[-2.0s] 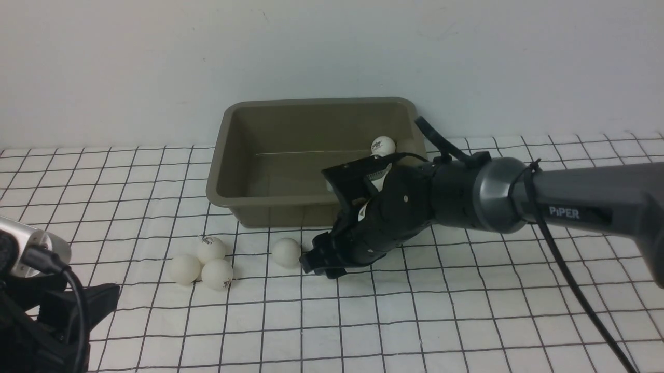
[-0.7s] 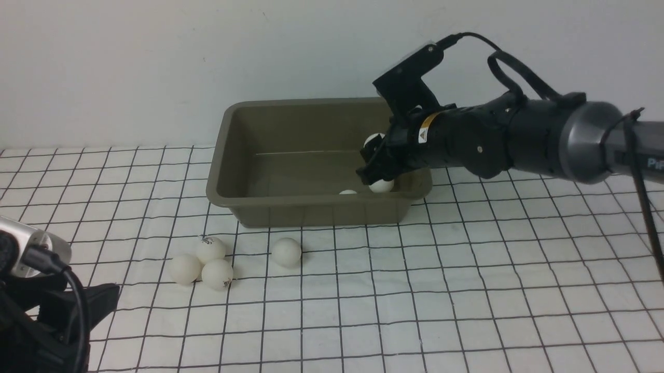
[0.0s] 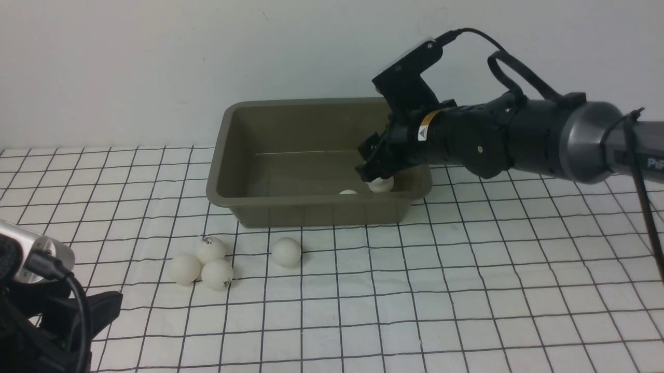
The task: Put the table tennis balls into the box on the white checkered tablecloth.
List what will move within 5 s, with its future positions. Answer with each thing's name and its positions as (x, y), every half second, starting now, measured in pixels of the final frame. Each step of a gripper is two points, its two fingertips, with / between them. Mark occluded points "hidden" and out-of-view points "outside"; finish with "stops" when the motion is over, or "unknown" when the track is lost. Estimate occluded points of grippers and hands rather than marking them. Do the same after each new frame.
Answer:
white table tennis ball: (186, 268) (186, 268) (186, 268) (186, 268) (186, 268) (186, 268) (186, 268) (186, 268) (186, 268) (187, 263) (196, 251)
white table tennis ball: (211, 251) (211, 251) (211, 251) (211, 251) (211, 251) (211, 251) (211, 251) (211, 251) (211, 251) (214, 249) (225, 244)
white table tennis ball: (348, 201) hidden hidden (288, 205) stops
robot's left gripper: (74, 287)/(114, 304) (74, 287)/(114, 304) (74, 287)/(114, 304) (89, 279)/(128, 299) (133, 260)/(167, 282) (164, 249)/(193, 261) (153, 245)/(182, 253) (144, 250)/(177, 265) (155, 263)/(187, 274) (167, 264)/(190, 272) (182, 264)/(182, 264)
robot's right gripper: (367, 149)/(390, 131) (372, 108)/(398, 88) outside outside outside (619, 130)/(652, 108) stops

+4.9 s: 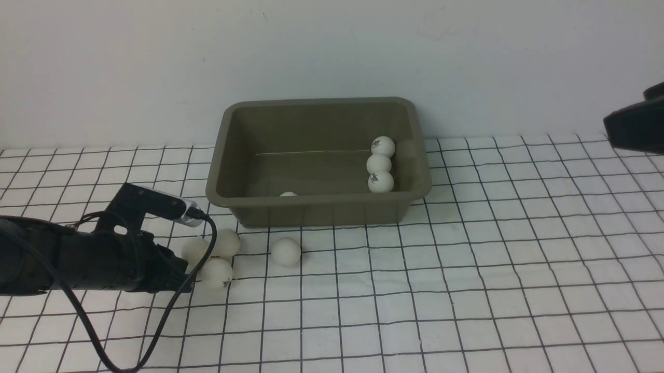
white table tennis ball: (196, 252) (195, 250) (195, 248) (194, 244) (193, 236) (193, 237) (190, 218) (186, 151) (251, 151) (332, 200) (351, 202)
white table tennis ball: (288, 203) (288, 203) (288, 203) (288, 203) (288, 203) (288, 203) (288, 203) (288, 203) (287, 203) (285, 204) (305, 203)
robot's left gripper: (182, 266)/(182, 266) (184, 261)/(185, 261) (158, 213)/(188, 224) (166, 224)/(194, 239) (176, 227)/(202, 242) (184, 230)/(207, 246) (184, 216)/(202, 229) (187, 144)/(209, 159) (237, 139)/(253, 151) (226, 121)/(248, 132) (188, 86)/(213, 102)

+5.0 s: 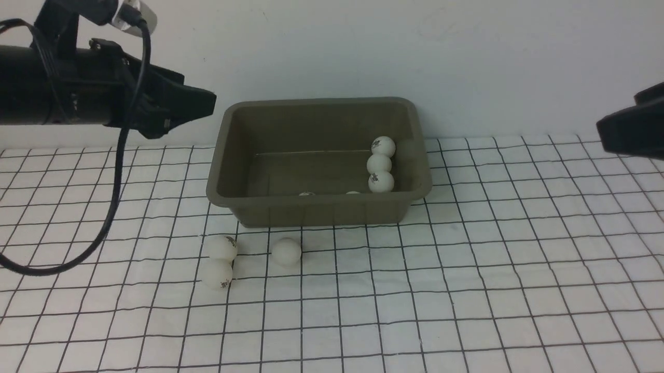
white table tennis ball: (353, 202) (340, 202) (330, 201) (330, 201) (334, 201) stops
white table tennis ball: (306, 203) (297, 204) (284, 205) (282, 205) (289, 204) stops
robot's left gripper: (188, 87)/(213, 103) (156, 183)/(180, 193) (171, 239)/(193, 248) (191, 254)/(213, 258) (190, 254)/(213, 258) (198, 216)/(220, 219) (157, 200)/(176, 206) (190, 241)/(211, 248) (192, 262)/(225, 269) (206, 273)/(242, 277) (203, 270)/(235, 275)

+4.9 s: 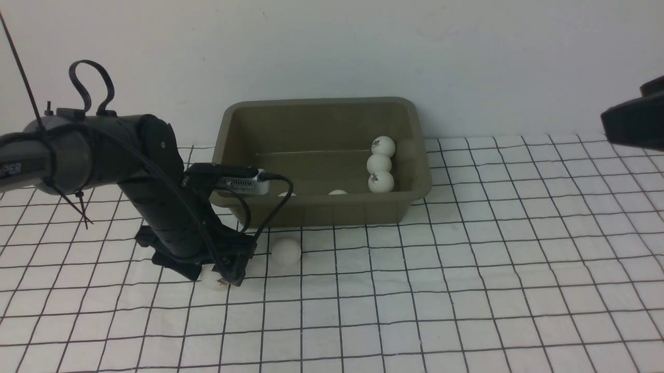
white table tennis ball: (338, 201) (338, 201) (338, 201) (338, 201) (341, 201) (344, 201) (357, 201) (343, 201) stops
white table tennis ball: (216, 275) (215, 275) (214, 275) (202, 199) (261, 196) (325, 199) (334, 192) (330, 183) (333, 180) stops
white table tennis ball: hidden hidden (222, 250) (222, 250) (222, 250) (222, 250) (222, 250) (222, 250) hidden hidden (225, 227)
white table tennis ball: (287, 203) (287, 203) (287, 203) (287, 203) (297, 203) (307, 202) stops
robot's left gripper: (203, 272)/(239, 277) (205, 269)/(226, 273) (193, 254)/(215, 260) (217, 149)/(239, 156) (252, 157)/(270, 167) (199, 125)/(229, 140) (173, 224)/(202, 235) (204, 228)/(231, 240) (209, 251)/(235, 262) (212, 255)/(231, 264) (212, 176)/(232, 187)

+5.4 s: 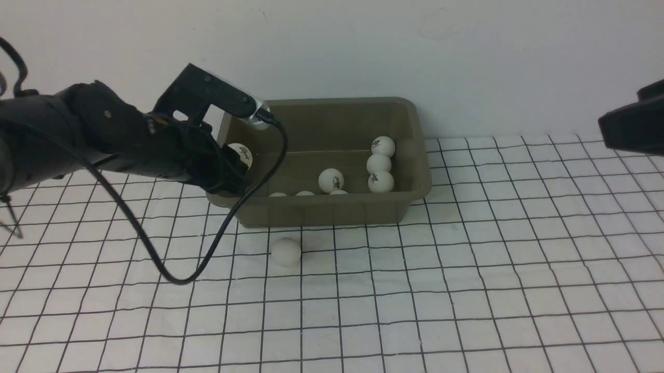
white table tennis ball: (338, 201) (361, 201) (352, 201) (341, 201) (340, 201) (341, 201) (342, 201) (345, 201) (349, 201) (344, 201) (341, 201)
white table tennis ball: (331, 180) (325, 180) (321, 183) (315, 183) stops
white table tennis ball: (238, 157) (270, 174) (298, 151) (326, 152) (352, 151) stops
white table tennis ball: (286, 253) (286, 253) (286, 253) hidden hidden hidden hidden hidden (257, 175) (259, 165) (259, 173)
robot's left gripper: (249, 151)/(277, 166) (230, 201)/(261, 212) (271, 244)/(303, 258) (272, 247)/(303, 258) (277, 241)/(308, 252) (283, 247)/(303, 254) (271, 162)/(293, 172) (256, 131)/(285, 148) (240, 77)/(272, 96) (243, 85)/(274, 102) (244, 89)/(276, 105)
robot's right gripper: (609, 127)/(640, 105) (608, 128)/(639, 106) (608, 128)/(639, 106) (608, 129)/(639, 106) (608, 129)/(639, 106) (607, 129)/(639, 106) (607, 128)/(639, 106) (636, 107)/outside outside outside outside

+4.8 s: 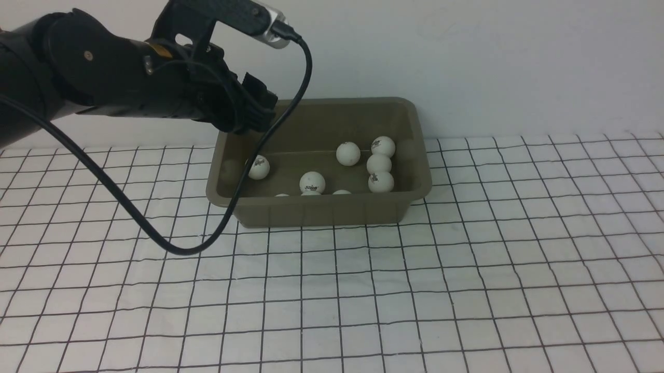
white table tennis ball: (257, 167) (260, 183) (253, 199) hidden hidden hidden hidden hidden hidden hidden hidden
robot's left gripper: (243, 89)/(275, 106) (245, 93)/(277, 109) (248, 95)/(279, 110) (250, 102)/(282, 117) (251, 103)/(282, 118) (251, 104)/(282, 119) (264, 102)/(296, 110) (268, 101)/(299, 111) (196, 92)/(229, 110) outside/(44, 176) outside
robot's right gripper: outside (647, 348)/outside outside outside outside (663, 372)/outside stops

